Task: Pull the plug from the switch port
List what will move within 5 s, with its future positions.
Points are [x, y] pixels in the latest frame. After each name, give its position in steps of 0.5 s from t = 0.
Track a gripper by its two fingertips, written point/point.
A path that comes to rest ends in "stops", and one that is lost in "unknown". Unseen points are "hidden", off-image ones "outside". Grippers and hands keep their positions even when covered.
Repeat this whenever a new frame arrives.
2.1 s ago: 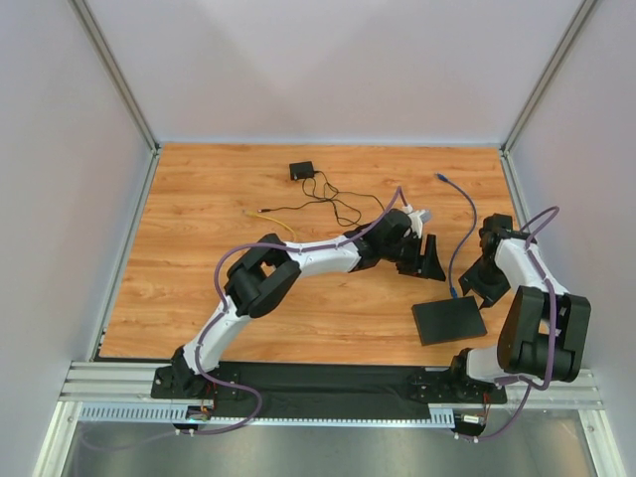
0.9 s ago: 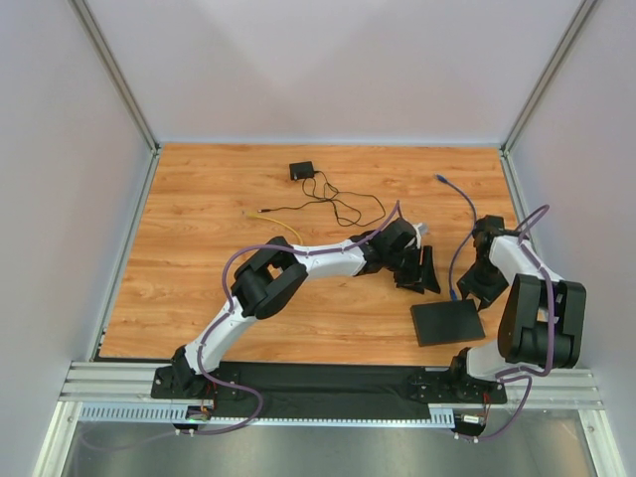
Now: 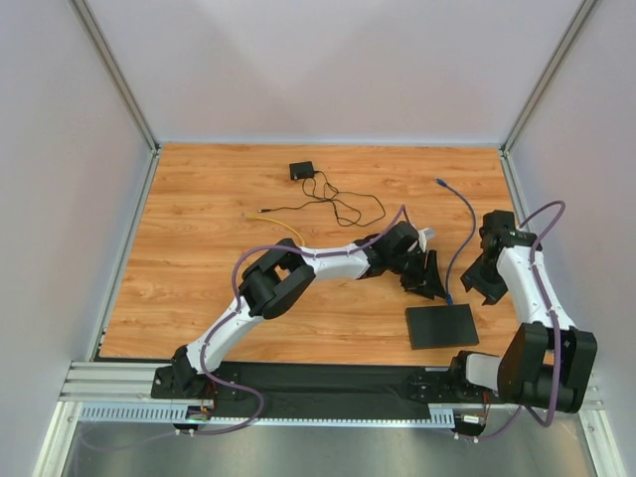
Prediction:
robot's left gripper: [435, 298]/[446, 296] [439, 301]/[448, 299] [445, 305]/[454, 303] [445, 304]/[450, 302] [448, 304]/[453, 302] [450, 306]/[453, 304] [450, 306]/[450, 306] [445, 305]/[447, 304] [441, 302]/[446, 300] [434, 287]/[440, 285] [423, 292]/[429, 290]
robot's right gripper: [471, 291]/[485, 302] [469, 305]/[475, 309] [471, 309]/[472, 310] [469, 311]/[469, 311] [467, 311]/[467, 311] [465, 312]/[466, 313] [464, 312]/[465, 313] [469, 297]/[473, 300] [461, 299]/[473, 309] [458, 300]/[474, 313] [446, 292]/[458, 301]

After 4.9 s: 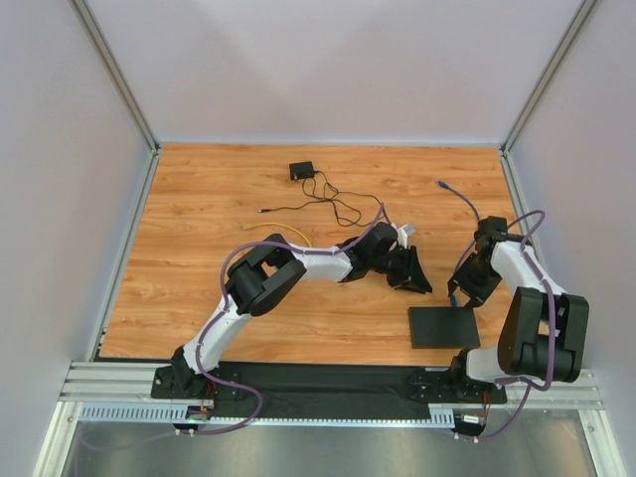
blue ethernet cable: [475, 237] [474, 236] [474, 236] [473, 235] [460, 233] stops
black network switch: [444, 327] [442, 326] [442, 326] [440, 326] [431, 323] stops
robot's right gripper: [451, 296]/[464, 305] [446, 287]/[458, 296] [470, 292]/[482, 305] [459, 295]/[470, 307] [452, 284]/[462, 296] [461, 293]/[467, 300] [456, 301]/[460, 305] stops

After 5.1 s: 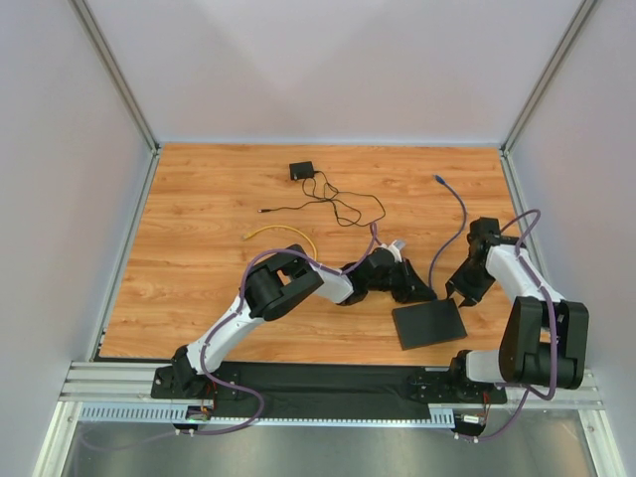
blue ethernet cable: [459, 233] [459, 233] [458, 231] [451, 225] [427, 216] [394, 218] [341, 181] [211, 209] [256, 228] [272, 228] [277, 236]
robot's left gripper: [434, 297]/[435, 296] [433, 296]/[434, 296] [434, 296]/[434, 296] [424, 275]/[424, 274] [413, 274]/[413, 274] [373, 264]/[374, 265] [312, 231]/[312, 231] [236, 239]/[237, 239] [287, 278]/[288, 278] [314, 277]/[315, 277] [321, 286]/[329, 283]
robot's right gripper: [451, 297]/[460, 304] [445, 294]/[458, 302] [445, 302]/[458, 310] [444, 303]/[455, 309] [444, 303]/[456, 308] [443, 292]/[455, 298] [427, 285]/[440, 289] [419, 282]/[432, 286] stops

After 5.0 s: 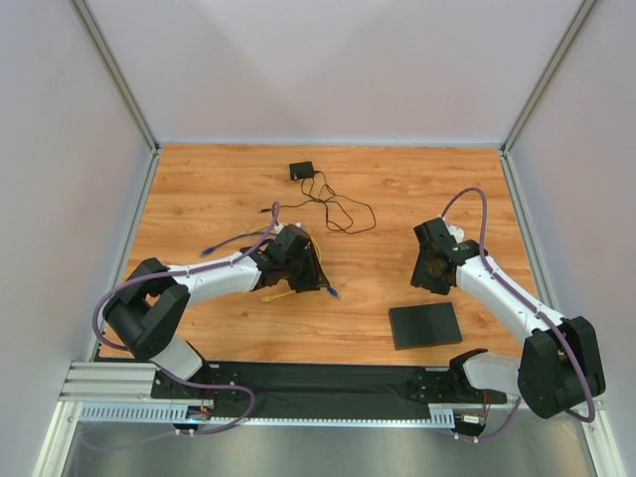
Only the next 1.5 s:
robot's left gripper: [320, 287]/[329, 284] [317, 277]/[332, 273] [279, 274]/[293, 269] [274, 294]/[290, 292]
robot's right gripper: [418, 285]/[431, 289] [417, 284]/[430, 288] [403, 277]/[427, 283] [396, 280]/[429, 290]

